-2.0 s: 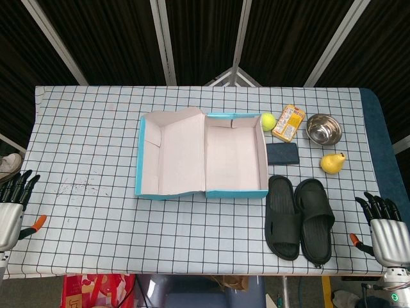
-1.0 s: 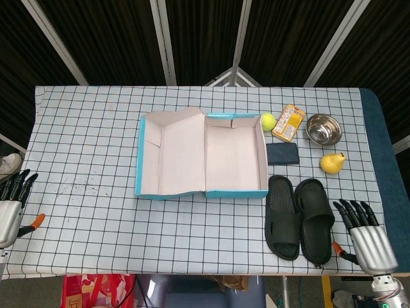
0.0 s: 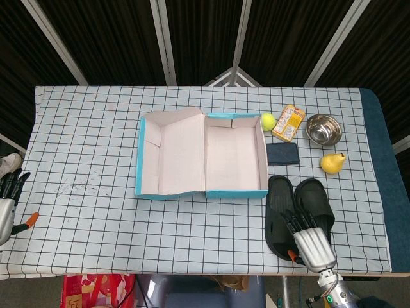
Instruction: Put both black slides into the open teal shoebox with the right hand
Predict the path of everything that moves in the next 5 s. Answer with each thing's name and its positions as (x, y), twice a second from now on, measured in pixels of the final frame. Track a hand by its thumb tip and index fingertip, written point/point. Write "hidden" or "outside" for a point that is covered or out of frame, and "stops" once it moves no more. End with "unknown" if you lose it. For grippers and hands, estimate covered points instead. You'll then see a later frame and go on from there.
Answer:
black slide sandal: (283, 218) (283, 218) (283, 218) (280, 220) (286, 214) (299, 196) (274, 158) (228, 149) (212, 141) (218, 146) (222, 149)
left robot hand: (38, 213)/(29, 173) (37, 212)/(28, 171) (37, 210)/(29, 171) (38, 211)/(29, 171) (38, 211)/(29, 171) (38, 210)/(29, 171) (37, 210)/(27, 171) (35, 209)/(24, 169) (34, 207)/(22, 167) (30, 208)/(18, 168) (30, 205)/(18, 167)
right robot hand: (289, 251)/(282, 214) (286, 247)/(278, 210) (284, 244)/(276, 210) (284, 244)/(275, 212) (292, 238)/(283, 206) (303, 223)/(298, 187) (280, 186)/(277, 148) (233, 174)/(230, 136) (215, 162)/(216, 126) (220, 165)/(222, 131) (224, 168)/(226, 134)

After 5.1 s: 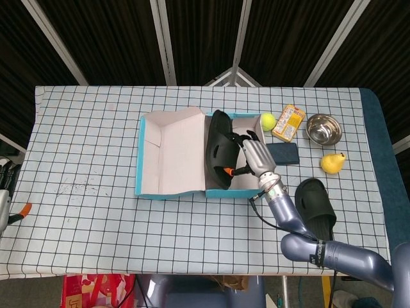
black slide sandal: (222, 150) (224, 151) (220, 150) (220, 151) (222, 150) (222, 150) (222, 152) (217, 155) (213, 157) stops
left robot hand: (30, 204)/(18, 166) (42, 202)/(35, 164) stops
right robot hand: (225, 169)/(226, 135) (226, 171)/(228, 137) (222, 168)/(224, 135) (222, 171)/(224, 139) (224, 169)/(226, 135) (225, 166)/(228, 133) (224, 167)/(229, 136) (218, 169)/(225, 139) (214, 171)/(220, 141) stops

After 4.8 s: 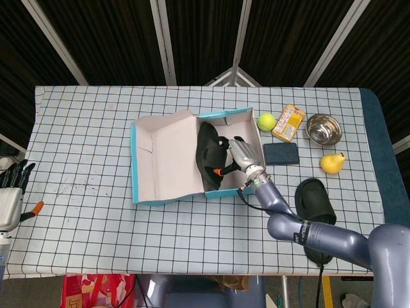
right robot hand: (214, 171)/(219, 141) (216, 172)/(217, 142) (216, 175)/(216, 144) (214, 176)/(213, 146) (216, 175)/(214, 146) (217, 176)/(215, 147) (217, 176)/(215, 148) (222, 177)/(217, 146) (226, 176)/(218, 143) (231, 172)/(222, 137) (253, 179)/(250, 163)

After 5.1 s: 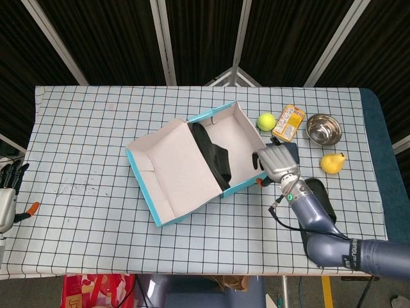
right robot hand: (258, 180)/(256, 168) (266, 217)/(263, 206) (250, 229)/(247, 219) (236, 228)/(231, 218) (229, 218)/(222, 207) (220, 214)/(213, 203) (250, 213)/(240, 197) (286, 216)/(275, 194) (308, 209)/(299, 185) (322, 211)/(312, 182) (324, 214)/(313, 186)

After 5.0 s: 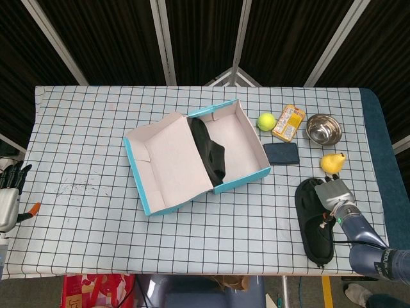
black slide sandal: (316, 221) (315, 218) (316, 215) (316, 215) (314, 219) (313, 220) (311, 208) (283, 187) (241, 173) (232, 152) (222, 147)
left robot hand: (40, 203)/(31, 165) (46, 200)/(37, 162) (49, 200)/(40, 162) (49, 200)/(40, 162) (49, 200)/(39, 162) (47, 200)/(38, 162) (46, 201)/(37, 162) (44, 200)/(34, 162) (41, 200)/(30, 162) (42, 202)/(34, 164) (40, 202)/(33, 165)
right robot hand: (324, 214)/(313, 186) (320, 213)/(308, 186) (321, 214)/(309, 187) (325, 214)/(311, 189) (314, 215)/(306, 189) (312, 213)/(304, 187) (314, 199)/(303, 171) (289, 178)/(278, 146) (251, 166)/(235, 131) (241, 144)/(230, 111) (231, 139)/(220, 109)

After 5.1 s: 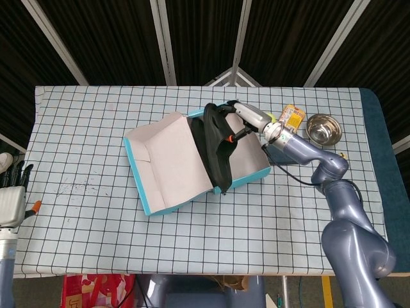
black slide sandal: (208, 152) (208, 152) (208, 152) (209, 153) (213, 159) (215, 160) stops
black slide sandal: (219, 147) (220, 143) (224, 139) (229, 145) (232, 155) (235, 157) (238, 158) stops
open teal shoebox: (196, 157) (196, 157) (196, 157) (197, 158) (202, 163) (203, 165) stops
right robot hand: (229, 139)/(218, 109) (228, 136)/(221, 106) (233, 134)/(228, 105) (238, 142)/(234, 113) (241, 152)/(237, 123) (244, 155)/(239, 127) (247, 156)/(241, 129) (250, 154)/(237, 123) (258, 157)/(238, 123) (263, 159)/(244, 128) (263, 167)/(250, 139)

